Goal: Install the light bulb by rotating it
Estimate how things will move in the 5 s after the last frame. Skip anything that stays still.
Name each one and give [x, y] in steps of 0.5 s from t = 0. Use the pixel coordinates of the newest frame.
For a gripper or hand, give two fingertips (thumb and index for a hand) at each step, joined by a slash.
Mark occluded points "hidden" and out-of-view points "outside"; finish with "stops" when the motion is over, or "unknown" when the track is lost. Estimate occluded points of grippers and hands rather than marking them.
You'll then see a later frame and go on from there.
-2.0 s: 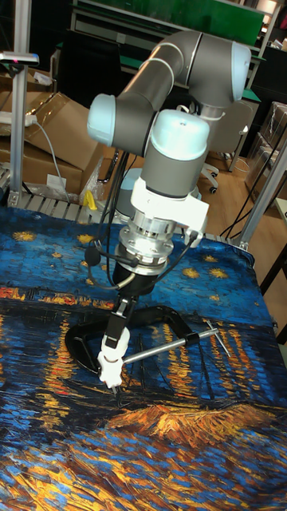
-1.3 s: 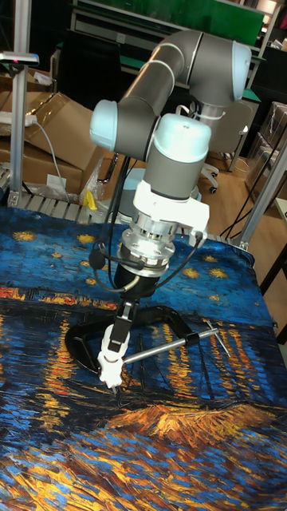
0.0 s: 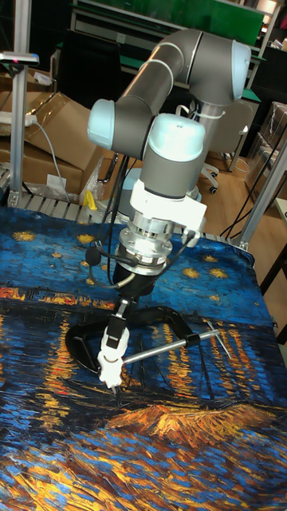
white light bulb: [115, 342] [114, 340] [114, 338] [111, 338] [108, 339] [107, 336] [108, 334] [108, 333] [110, 333] [112, 334] [114, 334]
white plug-in bulb socket: [110, 370] [110, 369] [109, 368] [106, 367] [103, 367] [102, 364] [102, 363] [102, 362] [103, 363] [105, 363] [107, 364]
black C-clamp: [145, 338] [147, 340] [150, 342] [151, 345] [152, 348] [154, 350] [154, 350] [154, 350] [155, 349] [157, 349] [158, 348]
black two-finger gripper: [112, 348]/[120, 334] [109, 346]/[122, 333] [106, 343]/[124, 333] [100, 342]/[123, 335] [94, 340]/[121, 337] [93, 337]/[121, 335] [90, 335]/[123, 334] [88, 333]/[125, 333] [97, 329]/[128, 328] [113, 322]/[133, 321] [129, 315]/[138, 314]
hand on the left: outside outside outside outside outside outside outside [248, 369]/[225, 370] [238, 365]/[217, 366] [223, 358]/[203, 359] [207, 351]/[190, 352]

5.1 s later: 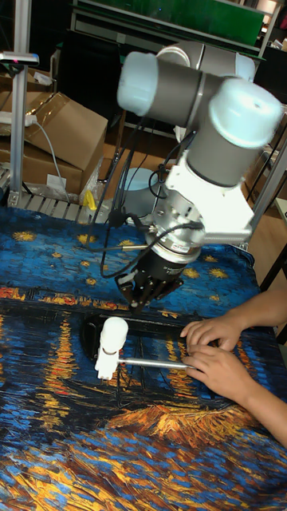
black two-finger gripper: [132, 313]/[139, 312] [126, 310]/[138, 307] [122, 313]/[137, 306] [123, 333]/[130, 317] [117, 337]/[123, 322] [118, 338]/[122, 322] [119, 339]/[120, 323] [118, 340]/[119, 324] [117, 340]/[118, 325] [116, 340]/[117, 327] [114, 340]/[118, 327]

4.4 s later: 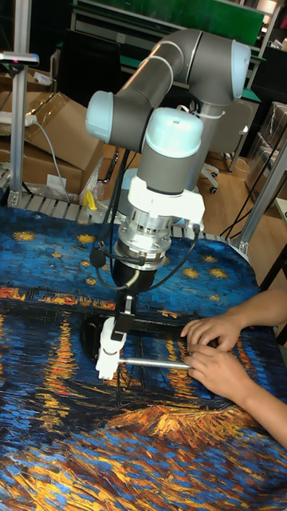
black two-finger gripper: [116, 340]/[117, 326] [114, 340]/[118, 327] [113, 340]/[119, 327] [109, 341]/[122, 329] [105, 342]/[125, 331] [101, 342]/[127, 333] [97, 340]/[126, 333] [92, 338]/[124, 333] [94, 336]/[124, 328] [97, 333]/[123, 323] [101, 332]/[122, 318]

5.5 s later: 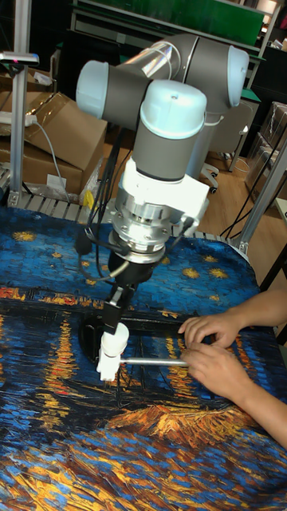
black two-finger gripper: [109, 333]/[121, 317] [110, 337]/[120, 321] [112, 340]/[118, 325] [112, 341]/[119, 325] [113, 341]/[119, 326] [114, 342]/[120, 327] [115, 345]/[120, 330] [114, 345]/[119, 330] stops
hand on the left: [203, 348]/[187, 348] [167, 341]/[151, 346] [142, 337]/[125, 345] [158, 342]/[137, 349] [175, 348]/[150, 353] [184, 351]/[157, 355] stops
hand on the right: [212, 347]/[179, 332] [209, 351]/[179, 332] [207, 353]/[179, 332] [208, 354]/[180, 333] [210, 354]/[180, 333] stops

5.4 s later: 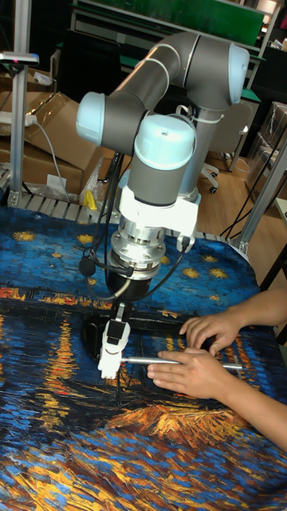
black two-finger gripper: [113, 344]/[119, 331] [112, 344]/[121, 331] [111, 343]/[123, 331] [108, 344]/[126, 333] [105, 345]/[130, 335] [101, 343]/[129, 337] [99, 341]/[129, 335] [100, 337]/[130, 329] [102, 336]/[130, 326] [106, 338]/[126, 326] [109, 341]/[123, 326]

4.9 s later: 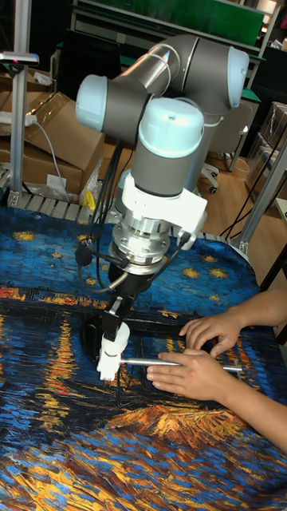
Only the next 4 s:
black two-finger gripper: [109, 340]/[123, 326] [109, 342]/[123, 328] [110, 343]/[122, 330] [111, 344]/[122, 331] [108, 343]/[124, 331] [106, 342]/[126, 333] [104, 342]/[129, 334] [101, 341]/[130, 333] [97, 339]/[130, 333]

